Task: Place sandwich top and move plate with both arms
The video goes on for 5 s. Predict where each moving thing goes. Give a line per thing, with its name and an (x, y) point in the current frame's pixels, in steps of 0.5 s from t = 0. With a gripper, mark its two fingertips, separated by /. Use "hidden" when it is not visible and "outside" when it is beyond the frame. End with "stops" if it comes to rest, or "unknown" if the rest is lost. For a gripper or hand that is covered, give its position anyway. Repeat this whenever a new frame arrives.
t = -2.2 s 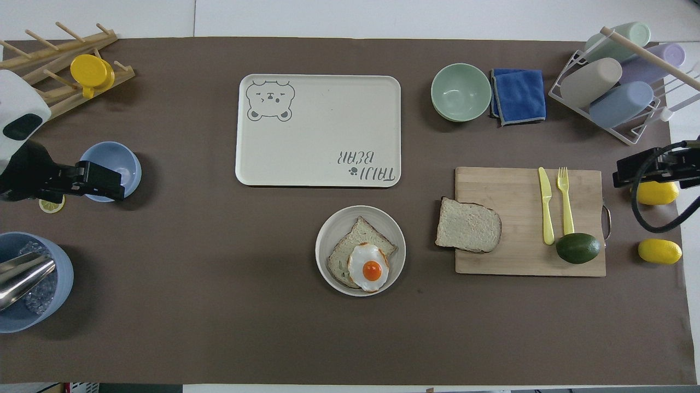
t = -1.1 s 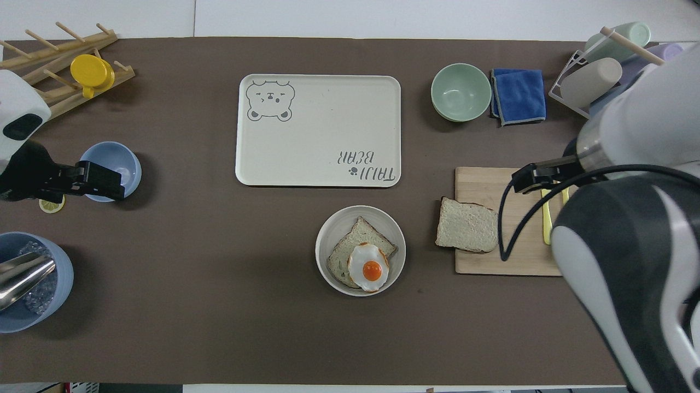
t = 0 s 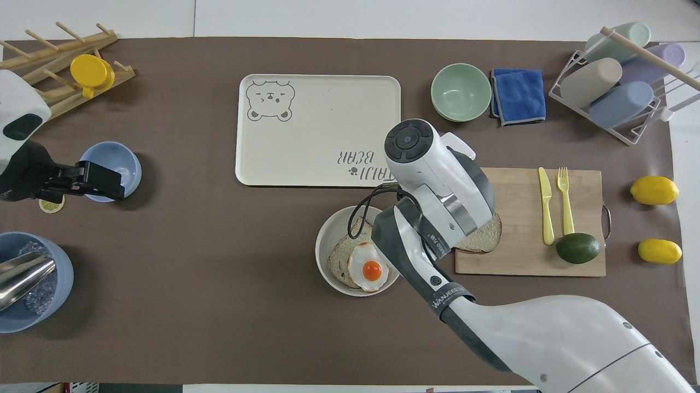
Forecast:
plain bread slice: (468, 226) (468, 226) (468, 226) (468, 226) (451, 227) (414, 234) (377, 245) (367, 249) stops
robot's left gripper: (117, 192)/(58, 195) (117, 192)/(58, 195) (117, 192)/(58, 195) (117, 192)/(58, 195) (117, 192)/(58, 195) (117, 192)/(58, 195) (117, 192)/(58, 195) (117, 192)/(58, 195) (117, 192)/(58, 195) (117, 192)/(59, 195) (189, 195)/(134, 198)
robot's right gripper: (458, 204)/(418, 205) (460, 220)/(422, 221) (463, 222)/(429, 224) (461, 226)/(435, 228) (448, 227)/(443, 228) (402, 237)/(398, 239) (357, 252)/(354, 254) (355, 257)/(343, 261) (414, 217)/(367, 221) (571, 201)/(510, 203) (640, 204)/(577, 204)

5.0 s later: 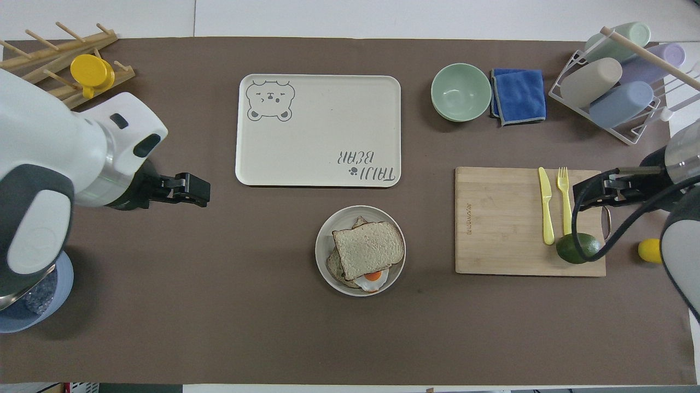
plain bread slice: (367, 249) (367, 249) (367, 249) (367, 249) (367, 249) (366, 247) (364, 241) (354, 219) (331, 169) (323, 127) (323, 112)
round white plate: (360, 250) (360, 250) (360, 250) (360, 250) (360, 250) (359, 250) (356, 245) (345, 225) (323, 178) (316, 137) (318, 121)
bread slice with fried egg: (362, 254) (362, 254) (362, 254) (362, 254) (362, 254) (361, 254) (359, 249) (348, 230) (326, 182) (319, 141) (321, 125)
robot's left gripper: (200, 198)/(147, 200) (278, 216)/(235, 215) (312, 232)/(274, 232) (325, 245)/(292, 248) (324, 247)/(302, 251) (320, 249)/(313, 250) (318, 249)/(316, 249) (301, 229)/(300, 230) (281, 191)/(280, 192) (270, 137)/(268, 138) (277, 131)/(275, 132)
robot's right gripper: (644, 204)/(582, 203) (650, 197)/(588, 196) (658, 195)/(596, 193) (677, 195)/(617, 197) (689, 188)/(628, 189) (698, 189)/(638, 190) stops

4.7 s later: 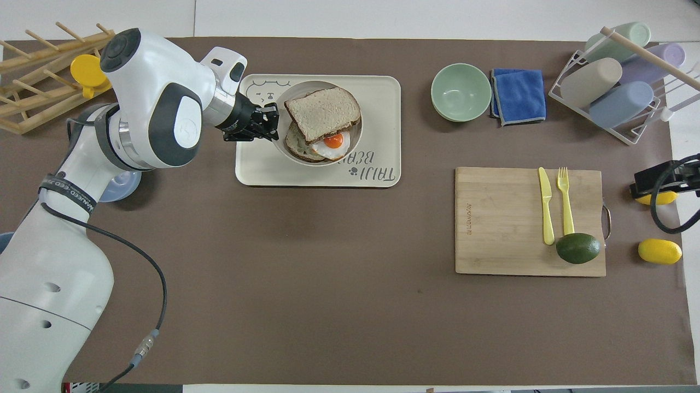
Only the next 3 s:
robot's left gripper: (273, 133)/(272, 133) (278, 132)/(277, 132) (281, 135)/(275, 137) (270, 113)/(236, 126) (180, 113)/(132, 123) (124, 159)/(63, 169) (131, 189)/(71, 198)

